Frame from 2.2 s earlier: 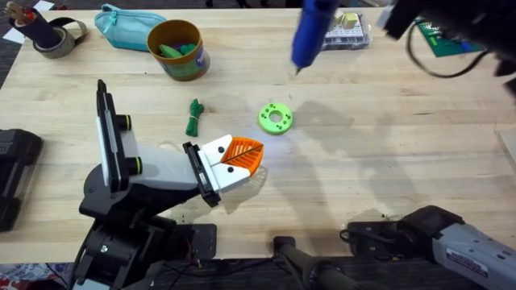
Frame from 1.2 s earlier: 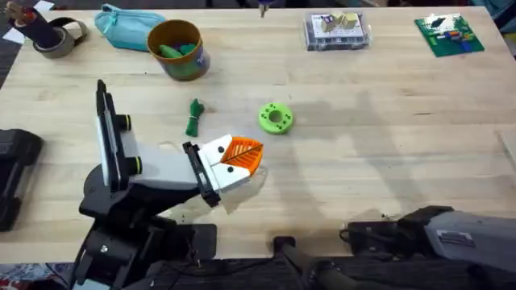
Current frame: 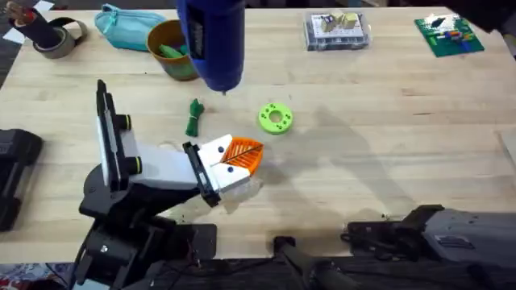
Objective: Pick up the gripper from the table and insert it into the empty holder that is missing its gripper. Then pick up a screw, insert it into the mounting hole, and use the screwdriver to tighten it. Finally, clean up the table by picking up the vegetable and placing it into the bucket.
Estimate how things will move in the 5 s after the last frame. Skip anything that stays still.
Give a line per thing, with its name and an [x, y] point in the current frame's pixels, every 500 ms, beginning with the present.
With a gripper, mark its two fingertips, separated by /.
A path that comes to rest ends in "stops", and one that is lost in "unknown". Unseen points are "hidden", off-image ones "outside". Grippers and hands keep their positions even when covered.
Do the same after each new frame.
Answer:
blue electric screwdriver: [210, 14] [197, 30] [195, 50] [203, 62] [210, 75] [209, 77] [207, 79] [205, 80] stops
right gripper: outside [161, 10]/[139, 0] [169, 27]/[144, 1] [183, 55]/[155, 16] [196, 83]/[168, 39] [195, 86]/[166, 41] [194, 90]/[164, 44] [192, 92]/[163, 46] [190, 92]/[162, 47] [191, 89]/[164, 46] [190, 88]/[164, 46]

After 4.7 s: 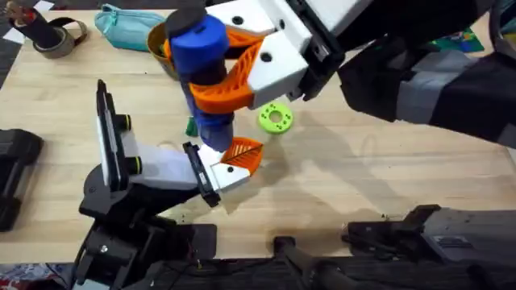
blue electric screwdriver: [204, 80] [202, 80] [200, 80] [200, 79] [202, 78] [204, 80] [204, 79] [199, 72] [196, 76] [195, 77] [196, 72]
right gripper: [191, 88]/[165, 46] [189, 87]/[164, 46] [186, 87]/[162, 47] [186, 86]/[161, 45] [188, 85]/[162, 44] [190, 87]/[164, 46] [189, 86]/[164, 45] [183, 79]/[158, 39] [179, 82]/[154, 43] [178, 83]/[154, 44] [179, 79]/[155, 39]

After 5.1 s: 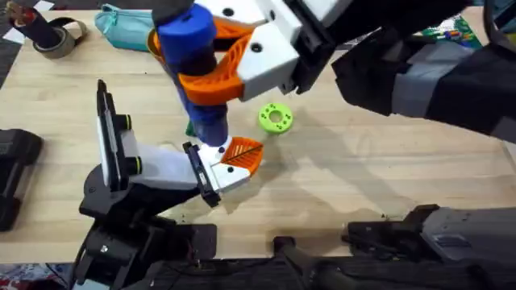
blue electric screwdriver: [197, 71] [200, 64] [199, 64] [200, 66] [201, 71] [202, 75] [200, 79] [199, 80] [199, 81] [198, 72] [195, 58]
right gripper: [180, 78]/[155, 38] [182, 68]/[157, 29] [182, 69]/[158, 31] [183, 72]/[159, 34] [184, 77]/[161, 39] [185, 81]/[161, 44] [184, 85]/[160, 48] [183, 87]/[159, 50] [183, 87]/[159, 51] [180, 74]/[155, 38] [175, 53]/[148, 17]

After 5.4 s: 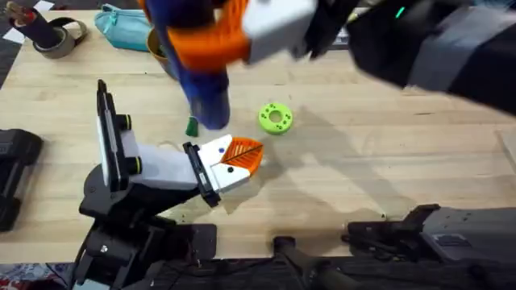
blue electric screwdriver: [193, 47] [238, 55] [283, 63] [321, 68] [343, 60] [350, 75] [348, 93] stops
left gripper: [263, 144]/[264, 147] [263, 144]/[264, 147] [263, 144]/[264, 147] [263, 144]/[264, 147] [263, 144]/[264, 147] [263, 144]/[264, 147] [263, 144]/[264, 147] [253, 129]/[273, 163] [237, 103]/[270, 143] [198, 78]/[244, 108] [170, 67]/[217, 90]
right gripper: [171, 35]/[142, 0] [214, 46]/[201, 14] [256, 56]/[259, 28] [292, 63]/[308, 38] [313, 58]/[326, 38] [323, 79]/[332, 62] [321, 99]/[328, 82] [318, 110]/[331, 73] [323, 66]/[332, 32] [344, 46]/[359, 15] [360, 58]/[385, 33]

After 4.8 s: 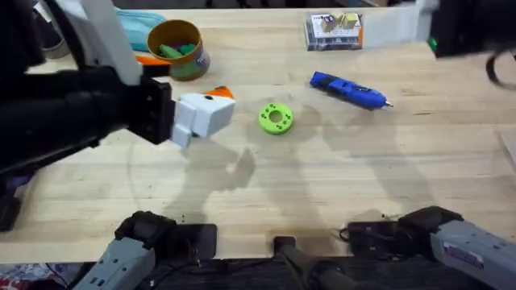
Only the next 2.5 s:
left gripper: [171, 64]/[225, 87] [168, 71]/[205, 95] [172, 71]/[208, 96] [177, 71]/[211, 97] [174, 77]/[208, 100] [169, 85]/[205, 103]
right gripper: [360, 39]/[379, 10] [360, 87]/[395, 68] [360, 87]/[395, 68] [360, 87]/[395, 68] [362, 89]/[402, 73] [364, 92]/[411, 81]

